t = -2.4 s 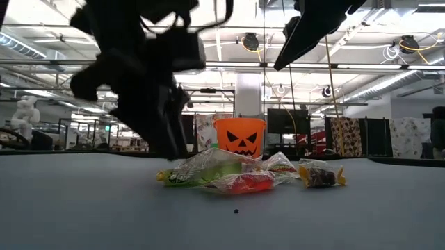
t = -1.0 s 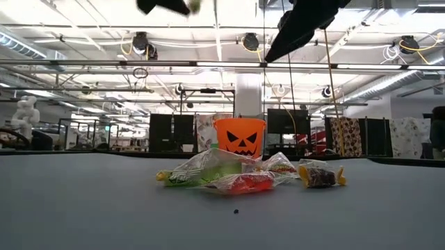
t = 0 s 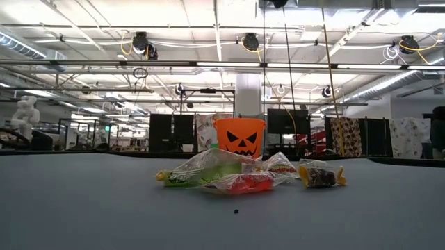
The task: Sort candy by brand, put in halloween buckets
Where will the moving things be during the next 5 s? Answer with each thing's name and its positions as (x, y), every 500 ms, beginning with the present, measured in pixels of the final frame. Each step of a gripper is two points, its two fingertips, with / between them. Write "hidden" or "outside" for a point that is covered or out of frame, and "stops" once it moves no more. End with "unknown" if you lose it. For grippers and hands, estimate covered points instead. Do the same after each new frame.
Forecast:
robot's left gripper: outside outside (202, 5)/(202, 5) outside (198, 1)/(198, 1) (187, 21)/(175, 10) (191, 27)/(180, 14) (197, 51)/(186, 42) (199, 56)/(188, 49) (200, 56)/(189, 49) (188, 69)/(177, 63)
robot's right gripper: outside outside outside outside outside outside outside outside outside outside (272, 57)/(268, 60)

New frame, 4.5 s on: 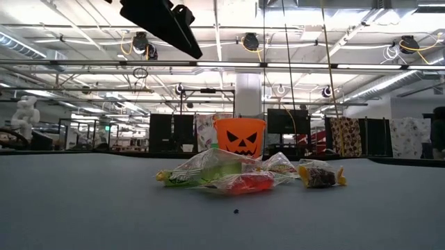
red candy in clear wrapper: hidden hidden hidden hidden hidden (256, 79) (262, 58) (268, 37) (272, 25) hidden hidden
robot's left gripper: (200, 56)/(189, 49) (188, 69)/(177, 63) (184, 76)/(176, 71) (189, 73)/(182, 68) (189, 73)/(181, 69) (189, 74)/(181, 69) (190, 73)/(182, 69) (190, 73)/(183, 69) (215, 38)/(219, 36) (202, 28)/(211, 28) (202, 29)/(211, 28)
robot's right gripper: outside (272, 57)/(268, 60) (275, 128)/(273, 130) (275, 172)/(273, 171) (273, 157)/(273, 157) (276, 61)/(276, 61) (297, 24)/(297, 24) (299, 22)/(299, 22) (272, 37)/(272, 37) (262, 74)/(262, 74) (253, 115)/(253, 116)

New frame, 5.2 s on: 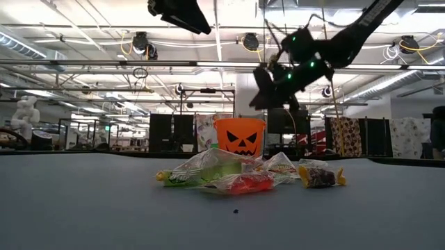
small red twist-wrapped candy: hidden hidden hidden hidden hidden hidden (183, 153) (156, 147) (110, 167) stops
robot's left gripper: (200, 31)/(209, 31) (208, 41)/(209, 34) (209, 113)/(199, 118) (199, 153)/(183, 154) (195, 165)/(184, 167) (192, 169)/(186, 170) (188, 131)/(184, 131) (184, 45)/(184, 45) (116, 140)/(108, 139) (119, 168)/(96, 174) (109, 173)/(100, 175)
robot's right gripper: (250, 105)/(254, 108) (268, 17)/(267, 30) (290, 41)/(285, 50) (300, 54)/(295, 62) (300, 55)/(295, 63) (300, 55)/(295, 63) (301, 56)/(296, 64) (300, 56)/(295, 64) (297, 52)/(292, 60) (294, 49)/(289, 57) (294, 49)/(289, 57)

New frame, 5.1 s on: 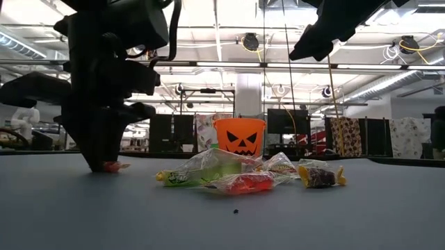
small red twist-wrapped candy: (111, 167) (144, 89) (172, 17) hidden hidden hidden hidden hidden hidden hidden hidden
robot's left gripper: (108, 173)/(101, 174) (142, 104)/(137, 104) (183, 3)/(183, 1) outside outside/(183, 1) outside outside outside outside outside outside
robot's right gripper: (294, 49)/(289, 57) (295, 49)/(289, 57) (294, 49)/(289, 57) (294, 49)/(289, 57) (294, 49)/(289, 57) (294, 49)/(289, 57) (294, 50)/(289, 57) (294, 49)/(289, 57) (294, 48)/(289, 57) (292, 46)/(287, 54) (264, 64)/(261, 72)

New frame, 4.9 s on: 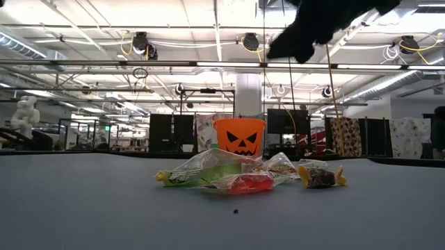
orange candy in clear wrapper: (250, 167) (250, 167) (250, 167) (249, 165) (243, 133) (235, 73) hidden hidden hidden hidden hidden
robot's left gripper: outside outside (152, 38)/(151, 39) (153, 38)/(152, 39) (153, 38)/(152, 39) (154, 38)/(153, 39) (157, 35)/(156, 34) (176, 5)/(172, 1) outside (190, 2)/outside (201, 15)/(197, 11)
robot's right gripper: (269, 49)/(265, 57) (260, 127)/(259, 130) (259, 153)/(257, 156) (265, 169)/(264, 170) (267, 159)/(267, 159) (260, 14)/(260, 14) outside (312, 11)/(312, 12) outside outside outside

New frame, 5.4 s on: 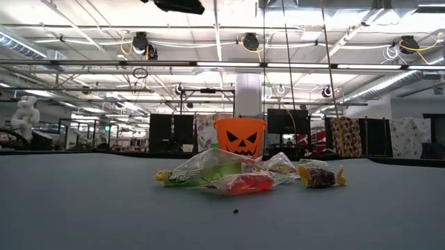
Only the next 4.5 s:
green Jolly Rancher candy: (182, 178) (182, 178) (182, 178) (182, 178) (184, 177) (184, 174) (182, 174) (167, 105) (165, 32) hidden
green gummy in clear wrapper: (218, 167) (218, 167) (218, 167) (218, 167) (218, 167) (232, 167) stops
robot's left gripper: (203, 11)/(200, 7) (208, 28)/(206, 21) (193, 102)/(189, 93) (160, 137)/(149, 130) (177, 175)/(173, 177) (189, 169)/(186, 175) (181, 178)/(176, 181) (165, 136)/(160, 136) (173, 17)/(174, 16) (167, 1)/outside
robot's right gripper: outside outside (295, 82)/(294, 79) (261, 61)/(258, 62) (261, 72)/(258, 73) (261, 72)/(258, 72) (261, 72)/(257, 72) (264, 75)/(260, 75) (264, 77)/(261, 76) (259, 72)/(257, 72)

